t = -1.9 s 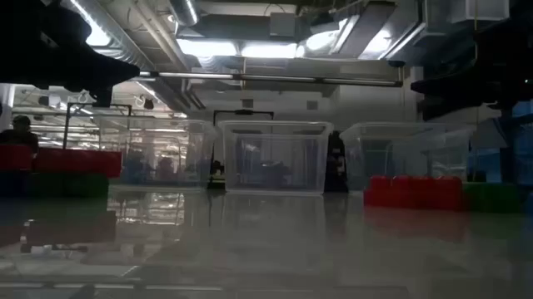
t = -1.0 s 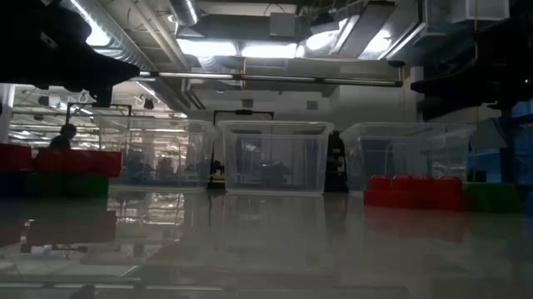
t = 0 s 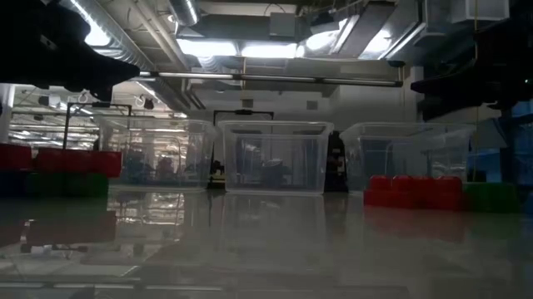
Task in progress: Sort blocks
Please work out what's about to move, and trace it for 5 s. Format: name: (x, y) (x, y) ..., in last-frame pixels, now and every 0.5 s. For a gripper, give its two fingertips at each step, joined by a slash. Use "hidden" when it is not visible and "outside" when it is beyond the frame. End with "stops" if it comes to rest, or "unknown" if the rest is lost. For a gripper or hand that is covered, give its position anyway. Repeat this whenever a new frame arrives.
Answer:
long red block: (78, 162) (78, 162) (78, 162) (78, 162) (78, 162) (78, 162) (78, 162) (78, 162) (79, 162) (80, 163) (92, 154)
small red block: hidden hidden hidden hidden hidden hidden hidden hidden hidden (118, 170) (139, 177)
robot's left gripper: (139, 73)/(139, 73) (139, 44)/(139, 44) (147, 17)/(147, 17) (199, 10)/(199, 10) (184, 29)/(186, 18) (140, 65)/(143, 51) (72, 118)/(79, 108) (57, 145)/(59, 141) (73, 149)/(71, 147) (68, 172)/(64, 173) (79, 165)/(75, 164)
robot's right gripper: (414, 84)/(412, 84) (412, 83)/(411, 82) (411, 62)/(411, 61) (411, 67)/(411, 66) (410, 70)/(410, 69) stops

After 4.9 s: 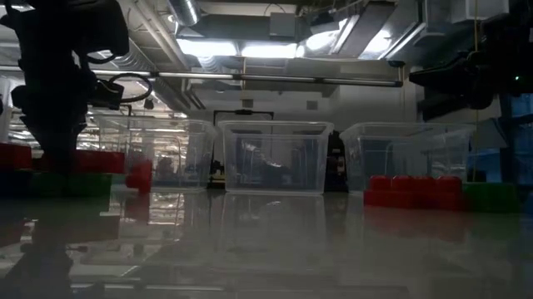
long red block: (82, 163) (129, 118) (177, 74) (166, 89) (159, 105) (153, 131) (148, 158) (144, 180) stops
robot's left gripper: (74, 169)/(69, 169) (114, 133)/(114, 127) (168, 88)/(176, 88) (151, 99)/(164, 103) (145, 118)/(158, 121) (151, 115)/(165, 117) (148, 115)/(167, 117) (146, 111)/(167, 112) (155, 102)/(174, 92) (132, 125)/(160, 114) (125, 152)/(161, 143)

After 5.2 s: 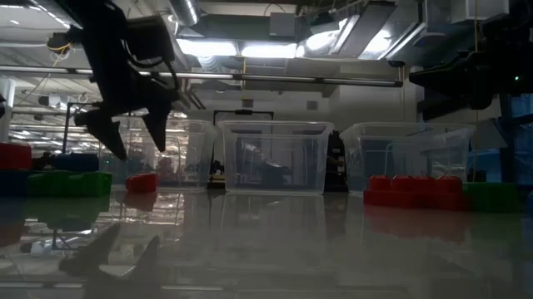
small red block: (141, 183) (142, 183) (145, 184) (145, 184) (146, 184) (143, 184) (154, 173) (177, 99) (170, 83) (178, 121) (185, 158)
blue block: (75, 163) (74, 163) (55, 162) stops
robot's left gripper: (127, 161)/(163, 154) (130, 185)/(167, 185) (130, 192)/(167, 193) (135, 192)/(163, 193) (141, 192)/(159, 193) (145, 191)/(159, 193) (161, 178)/(175, 178) (184, 104)/(195, 97) (170, 89)/(181, 88) (162, 92)/(173, 93) (155, 93)/(175, 94)

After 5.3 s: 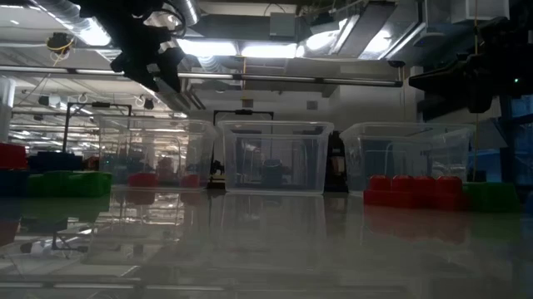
robot's left gripper: (160, 93)/(180, 93) (182, 91)/(192, 77) (106, 90)/(120, 82) (29, 105)/(50, 116) outside/(26, 149) outside/(6, 175) outside/(0, 170) outside outside/(7, 150) (3, 143)/(11, 150) (11, 152)/(18, 159)
robot's right gripper: (410, 78)/(410, 76) (410, 78)/(410, 76) (410, 81)/(410, 80) (410, 82)/(410, 80) (410, 82)/(410, 81) (410, 82)/(410, 81) (410, 86)/(410, 85) stops

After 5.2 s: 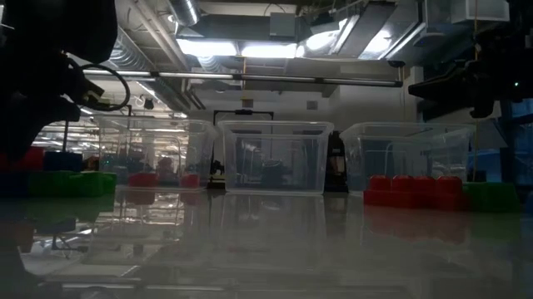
long red block: (17, 159) (17, 157) (18, 156) (44, 134) (128, 66) (158, 93) (180, 128) (171, 166) (157, 180) stops
robot's left gripper: (8, 153)/(15, 159) (18, 150)/(30, 160) (35, 152)/(40, 157) (47, 143)/(47, 143) (158, 52)/(158, 52) (173, 92)/(173, 92) (178, 98)/(180, 98) (189, 85)/(197, 84) (215, 66)/(219, 58) (223, 90)/(226, 83) (221, 96)/(223, 89)
robot's right gripper: (410, 89)/(410, 87) (410, 89)/(410, 87) (410, 89)/(410, 88) (410, 90)/(410, 88) (410, 89)/(410, 88) (409, 83)/(410, 81) (409, 85)/(410, 83) (410, 80)/(410, 77) (415, 56)/(401, 52) (391, 76)/(369, 81) (409, 144)/(384, 152)

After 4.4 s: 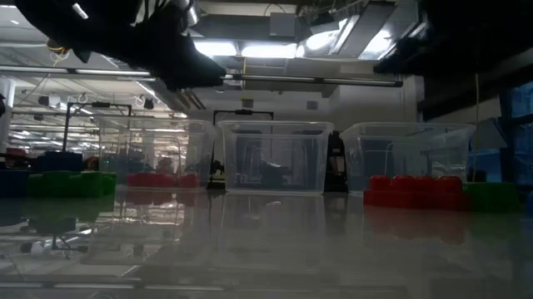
red two-stud block: (389, 192) (389, 192) (388, 192) (363, 192) (343, 190) (342, 190) (336, 190) (316, 167) (297, 144) (277, 121) (244, 78)
robot's left gripper: (223, 84)/(226, 77) (221, 96)/(223, 90) (221, 96)/(224, 89) (221, 96)/(224, 89) (221, 96)/(224, 88) (220, 97)/(223, 90) (222, 108)/(225, 102) (228, 107)/(232, 101) (229, 105)/(233, 99) (226, 91)/(230, 83) (189, 49)/(196, 43)
robot's right gripper: (391, 69)/(372, 70) (403, 126)/(376, 136) (407, 173)/(389, 176) (378, 185)/(363, 184) (356, 178)/(345, 176) (351, 193)/(347, 191) (343, 200)/(334, 192) (335, 192)/(326, 184) (313, 171)/(306, 164) (276, 123)/(272, 114) (241, 80)/(243, 74)

